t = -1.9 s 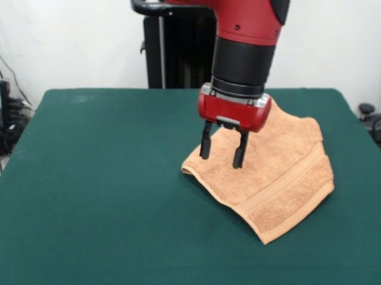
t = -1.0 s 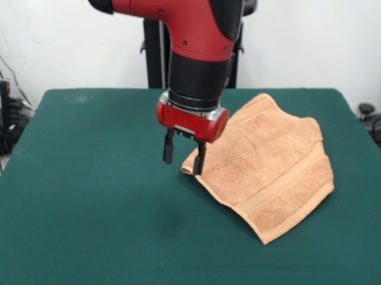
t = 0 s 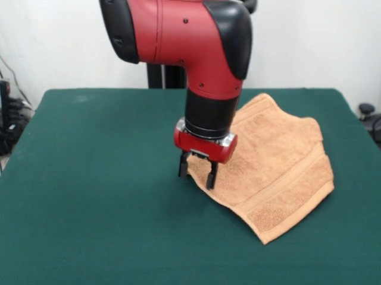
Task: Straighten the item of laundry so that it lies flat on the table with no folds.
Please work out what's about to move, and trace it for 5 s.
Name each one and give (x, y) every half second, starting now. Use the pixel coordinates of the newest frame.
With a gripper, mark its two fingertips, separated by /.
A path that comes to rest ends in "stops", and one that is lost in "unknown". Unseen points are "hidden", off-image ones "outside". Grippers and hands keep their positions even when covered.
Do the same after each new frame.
gripper: (208, 188)/(188, 180) (213, 191)/(193, 184) stops

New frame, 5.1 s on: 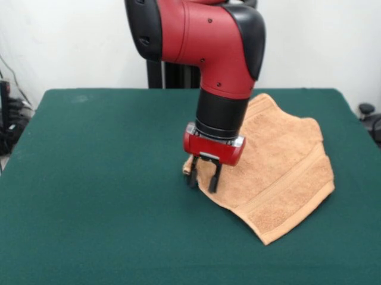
orange towel: (267, 168) (267, 168) (267, 168) (264, 169) (254, 172) (236, 177) (232, 178) stops
gripper: (213, 193)/(193, 186) (205, 192)/(205, 192) (204, 192)/(204, 192) (201, 194)/(201, 194) (191, 197)/(191, 197) (171, 199)/(171, 199) (115, 188)/(115, 188) (76, 176)/(76, 176) (80, 175)/(80, 175) (87, 176)/(87, 176) (95, 178)/(95, 178)

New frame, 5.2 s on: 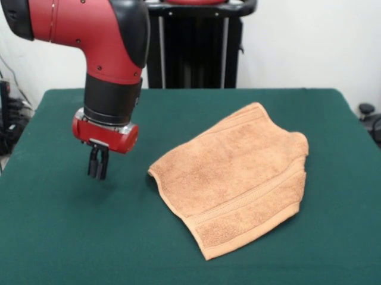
gripper: (98, 179)/(98, 179) (102, 180)/(102, 180) (104, 180)/(104, 180) (114, 183)/(94, 176) (114, 183)/(94, 176) (120, 181)/(99, 174) (143, 172)/(123, 166) (155, 165)/(135, 160) (157, 165)/(136, 159) (160, 164)/(139, 158) (137, 157)/(117, 149)

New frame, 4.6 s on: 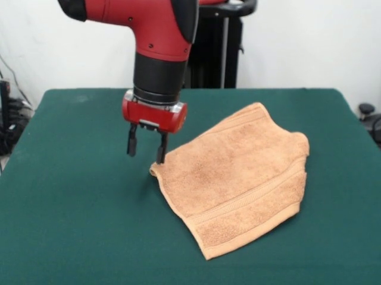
gripper: (158, 163)/(137, 157) (131, 155)/(111, 147) (121, 152)/(101, 144) (129, 154)/(110, 147) (145, 164)/(125, 157) (154, 176)/(135, 169) (154, 184)/(134, 177) (154, 184)/(134, 178) (156, 184)/(137, 177) (164, 185)/(144, 178) (170, 186)/(150, 179)

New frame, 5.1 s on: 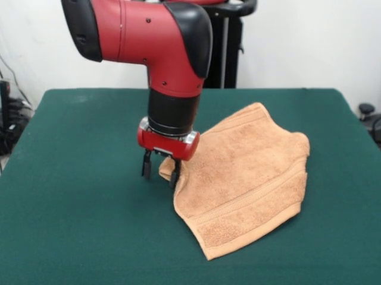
orange towel: (238, 178) (245, 177) (250, 176) (250, 176) (250, 176) (250, 176) (250, 176) (249, 176) (248, 175) (244, 174) (211, 170)
gripper: (171, 186)/(151, 179) (189, 187)/(169, 181) (199, 187)/(178, 181) (198, 187)/(178, 181) (197, 187)/(177, 180) (197, 187)/(177, 180) (196, 187)/(176, 180) (184, 183)/(184, 183) (184, 183)/(184, 183) (173, 177)/(173, 177) (135, 151)/(135, 151)

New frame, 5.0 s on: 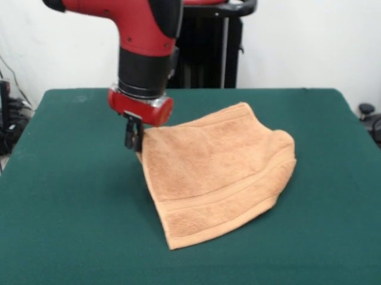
orange towel: (211, 170) (198, 168) (191, 167) (174, 165) (163, 165) stops
gripper: (135, 151)/(135, 151) (119, 146)/(119, 146) (114, 145)/(114, 145) (91, 143)/(91, 143) (76, 141)/(76, 141) (75, 142)/(75, 142) (74, 142)/(74, 142) (74, 142)/(74, 142) (74, 142)/(74, 142) (78, 144)/(70, 140) (83, 146)/(66, 138)

